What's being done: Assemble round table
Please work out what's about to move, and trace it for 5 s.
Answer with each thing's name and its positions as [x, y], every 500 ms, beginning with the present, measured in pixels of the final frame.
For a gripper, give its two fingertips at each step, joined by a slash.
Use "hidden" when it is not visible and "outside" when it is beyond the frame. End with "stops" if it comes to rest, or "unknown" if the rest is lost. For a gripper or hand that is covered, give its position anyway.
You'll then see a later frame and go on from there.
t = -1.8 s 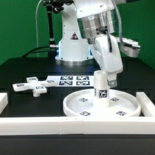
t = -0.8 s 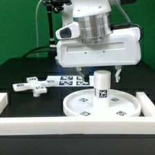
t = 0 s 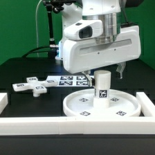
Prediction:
gripper: [94, 85]/[116, 79] [95, 87]/[112, 79] [102, 87]/[108, 79] [105, 88]/[102, 79] [106, 86]/[100, 79] [104, 85]/[101, 80] [100, 84]/[106, 79] [97, 84]/[108, 80] [94, 83]/[110, 81] [88, 81]/[110, 77] [75, 72]/[96, 68]

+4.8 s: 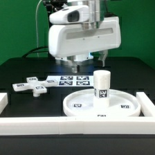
gripper: [78, 72]/[98, 68] [75, 72]/[96, 68] [50, 71]/[68, 67] [42, 72]/[61, 68] [34, 75]/[45, 69] [34, 76]/[45, 70] [29, 80]/[38, 73] [30, 84]/[40, 76] [31, 86]/[40, 78] stops

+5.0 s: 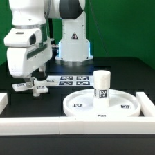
white cross-shaped table base: [35, 86] [35, 86] [36, 86] [38, 84] [50, 74] [72, 57] [76, 55] [84, 52] [90, 54] [98, 57] [99, 60]
gripper: [30, 86]/[39, 78] [30, 88]/[40, 80] [30, 89]/[40, 81] [32, 88]/[38, 82] [45, 75]/[53, 69] [70, 58]/[78, 52] [71, 57]/[79, 51] [78, 53]/[86, 48] [87, 56]/[94, 51] [95, 58]/[101, 53] [95, 61]/[102, 56]

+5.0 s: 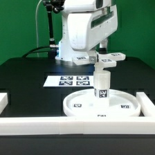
white round tabletop: [102, 105] [102, 106] [102, 106] [100, 105] [99, 104] [99, 104] [99, 104] [99, 104] [101, 104] stops
white cylindrical table leg: [102, 89] [101, 89] [101, 89] [100, 88] [99, 87] [98, 87] [98, 87] [98, 87] [101, 87] [102, 87] [102, 87]
white cross-shaped table base: [99, 60] [100, 61] [101, 61] [100, 64] [99, 67] [98, 68] [98, 68] [99, 68] [102, 68] [103, 68] [103, 69]
gripper: [95, 61]/[102, 56] [96, 62]/[103, 57] [99, 62]/[105, 57] [96, 63]/[102, 58] [95, 70]/[101, 63] [95, 70]/[101, 64] [95, 70]/[102, 64] [91, 69]/[105, 64] [92, 68]/[110, 65] [94, 67]/[111, 67] [97, 67]/[109, 68]

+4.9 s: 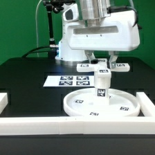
gripper: [96, 67]/[110, 68] [101, 66]/[106, 69] [104, 66]/[105, 70] [106, 56]/[110, 59] [105, 57]/[119, 58] [104, 57]/[128, 56] [101, 60]/[127, 55] [102, 61]/[124, 55] [105, 63]/[116, 56] [106, 65]/[107, 58] [106, 68]/[100, 61]

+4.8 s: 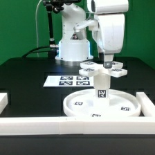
gripper: [108, 67]/[102, 60] [102, 70]/[98, 62] [103, 72]/[101, 64] [102, 72]/[101, 64] [102, 73]/[103, 65] [102, 72]/[102, 67] [100, 72]/[104, 67] [94, 71]/[109, 67] [94, 71]/[111, 68] [94, 69]/[111, 69] [95, 69]/[110, 70]

